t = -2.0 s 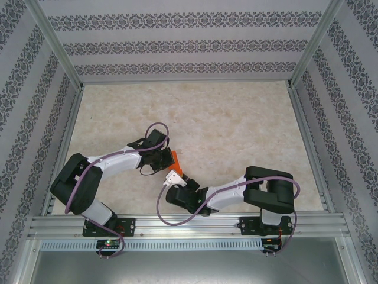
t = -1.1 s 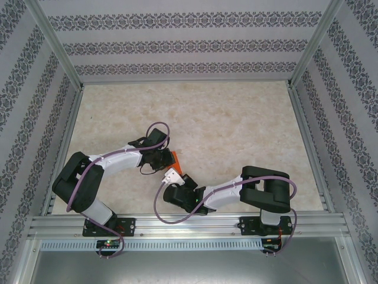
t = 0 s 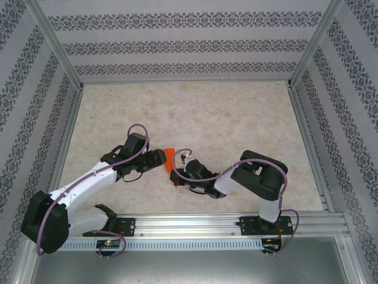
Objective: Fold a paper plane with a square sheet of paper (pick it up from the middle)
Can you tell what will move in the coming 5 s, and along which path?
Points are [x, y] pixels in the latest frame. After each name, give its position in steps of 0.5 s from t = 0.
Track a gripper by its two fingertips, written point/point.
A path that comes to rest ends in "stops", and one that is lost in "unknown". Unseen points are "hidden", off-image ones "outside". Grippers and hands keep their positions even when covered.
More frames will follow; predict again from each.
orange folded paper: [169, 162] [169, 162] [169, 162] [170, 162] [173, 162] [174, 161] [174, 161] stops
robot's left gripper: [153, 164]/[164, 159] [158, 163]/[168, 159] [166, 164]/[174, 160] [170, 163]/[178, 160] [172, 162]/[179, 158] [172, 157]/[180, 154] [174, 162]/[182, 159] [175, 162]/[183, 158] stops
robot's right gripper: [170, 175]/[170, 175] [169, 174]/[169, 174] [170, 173]/[170, 173] [170, 173]/[171, 174] [173, 174]/[173, 174] [173, 172]/[173, 172] [173, 172]/[174, 172] [174, 172]/[176, 174] [173, 172]/[177, 173] [175, 171]/[179, 171] [175, 170]/[179, 171]

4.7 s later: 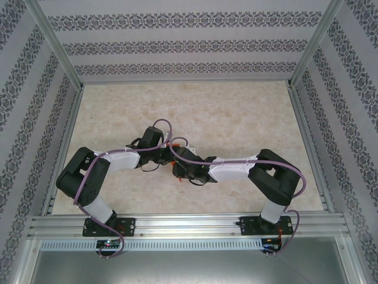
robot's left gripper: [176, 159]/[184, 156] [176, 159]/[184, 156] [176, 153]/[184, 149] [173, 157]/[182, 153] [174, 159]/[183, 156] [176, 159]/[185, 156] [177, 161]/[186, 157] [178, 160]/[187, 156] [179, 158]/[188, 155] [169, 149]/[179, 145] [145, 152]/[157, 146]
robot's right gripper: [175, 170]/[180, 171] [175, 170]/[178, 170] [179, 173]/[179, 173] [172, 171]/[172, 171] [175, 171]/[175, 171] [175, 171]/[175, 171] [175, 170]/[175, 171] [176, 172]/[177, 173] [178, 173]/[178, 173] [173, 168]/[177, 170] [168, 168]/[177, 165]

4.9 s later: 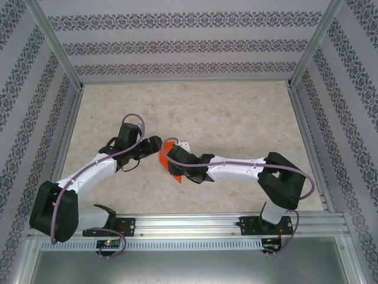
orange folded paper: [171, 159] [171, 158] [171, 157] [173, 156] [176, 155] stops
robot's left gripper: [148, 150]/[161, 144] [141, 158]/[153, 149] [142, 158]/[154, 150] [142, 159]/[154, 150] [142, 160]/[154, 151] [144, 160]/[156, 152] [148, 158]/[158, 151] [154, 163]/[164, 156] [160, 166]/[171, 159] [169, 162]/[179, 156] [172, 158]/[179, 152]
robot's right gripper: [172, 166]/[179, 165] [161, 173]/[169, 167] [164, 175]/[172, 169] [169, 172]/[174, 167] [174, 168]/[175, 168] [181, 169]/[181, 169] [174, 168]/[175, 168] [179, 157]/[179, 157] [183, 160]/[183, 160] stops

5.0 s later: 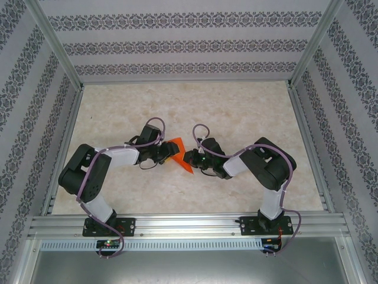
orange folded paper: [178, 153] [179, 154] [178, 157] [176, 160] [176, 162] [177, 162] stops
robot's left gripper: [172, 158]/[179, 152] [176, 153]/[178, 151] [175, 156]/[175, 156] [171, 161]/[171, 161] [171, 162]/[172, 162] [172, 162]/[173, 162] [173, 161]/[174, 161] [169, 159]/[175, 156] [160, 151]/[169, 146] [169, 156]/[177, 153] [178, 162]/[186, 159]
robot's right gripper: [183, 158]/[183, 158] [183, 158]/[184, 159] [183, 164]/[184, 164] [178, 171]/[185, 169] [169, 175]/[177, 169] [172, 176]/[179, 171] [177, 173]/[179, 172] [182, 174]/[182, 174] [178, 174]/[178, 174] stops

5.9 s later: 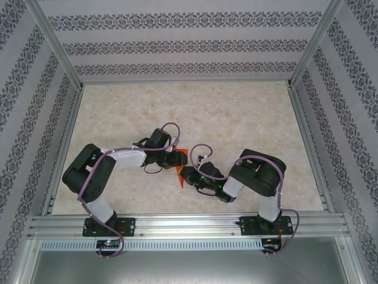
robot's left gripper: [179, 165]/[187, 163] [180, 164]/[188, 163] [181, 163]/[189, 162] [181, 159]/[190, 158] [184, 163]/[193, 161] [185, 163]/[193, 161] [186, 163]/[194, 161] stops
robot's right gripper: [179, 172]/[179, 172] [181, 173]/[182, 174] [180, 173]/[182, 175] [186, 175]/[186, 175] [184, 174]/[184, 174] [181, 172]/[184, 174] [186, 174]/[194, 177] [184, 174]/[193, 177] [183, 175]/[192, 177] [186, 176]/[192, 177] [188, 177]/[192, 177]

